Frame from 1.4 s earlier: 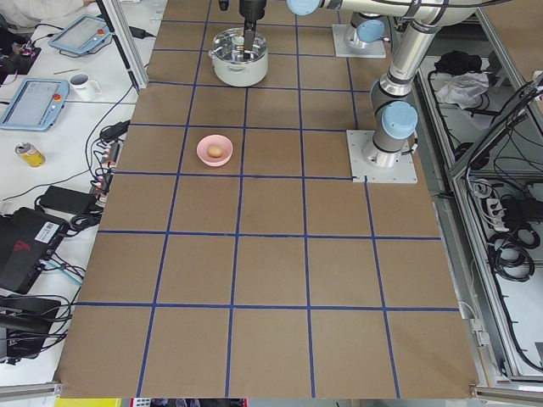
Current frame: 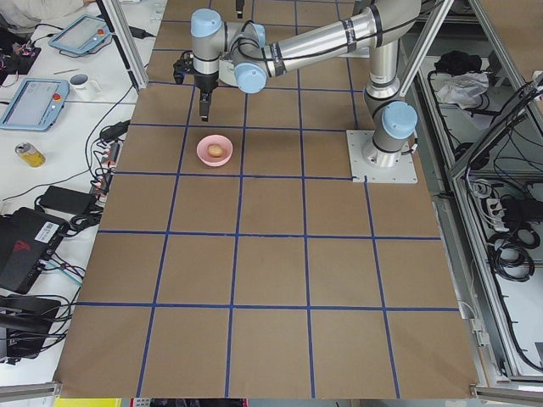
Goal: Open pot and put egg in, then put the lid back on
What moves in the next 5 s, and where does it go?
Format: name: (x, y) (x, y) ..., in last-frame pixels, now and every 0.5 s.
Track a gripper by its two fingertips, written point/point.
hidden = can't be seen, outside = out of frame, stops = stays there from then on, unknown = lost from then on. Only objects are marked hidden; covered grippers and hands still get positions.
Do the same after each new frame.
brown egg: (216, 151) (216, 151) (216, 151) (216, 151) (216, 151) (216, 151) (215, 151) (215, 152) (220, 124) (227, 88) (234, 51)
glass pot lid: (239, 45) (239, 45) (239, 45) (239, 45) (239, 45) (239, 45) (238, 43) (238, 42) (237, 34) (236, 24) (235, 14)
robot's left gripper: (205, 120)/(208, 103) (204, 141)/(207, 123) (210, 148)/(214, 130) (213, 154)/(218, 136) (215, 158)/(220, 141) (215, 161)/(220, 144) (215, 162)/(219, 148) (215, 159)/(218, 150) (215, 149)/(217, 140) (228, 116)/(230, 108) (237, 60)/(238, 52)
robot's right gripper: (241, 19)/(243, 7) (239, 35)/(243, 23) (238, 41)/(241, 29) (238, 43)/(241, 31) (239, 45)/(242, 35) (240, 45)/(242, 38) (240, 44)/(242, 38) (238, 41)/(240, 35) (235, 31)/(237, 25) (233, 13)/(233, 7) outside

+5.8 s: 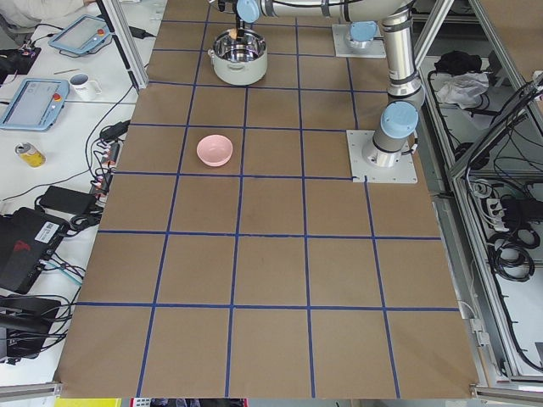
brown egg: (236, 34) (238, 44) (239, 48) stops
glass pot lid: (232, 10) (232, 10) (232, 10) (232, 10) (232, 10) (232, 10) (232, 10) (232, 10) (236, 24) (239, 38) (240, 42)
robot's left gripper: (239, 42)/(238, 34) (242, 52)/(241, 44) (243, 55)/(243, 48) (243, 56)/(243, 49) (244, 59)/(244, 51) (245, 53)/(244, 38) (246, 31)/(245, 15) (230, 36)/(229, 18) (231, 60)/(232, 42) (235, 68)/(237, 50) (236, 65)/(238, 47)
robot's right gripper: outside outside outside outside outside outside outside (235, 5)/outside (241, 26)/(241, 20) (245, 42)/(245, 35) (242, 41)/(243, 35)

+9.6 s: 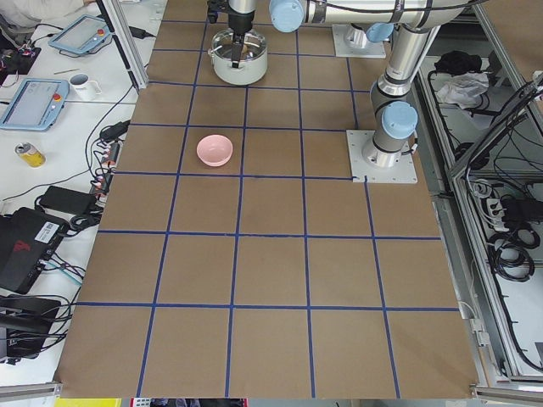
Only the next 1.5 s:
robot's right gripper: (240, 43)/(240, 37) (240, 44)/(240, 35) (242, 37)/(242, 26) (246, 6)/outside

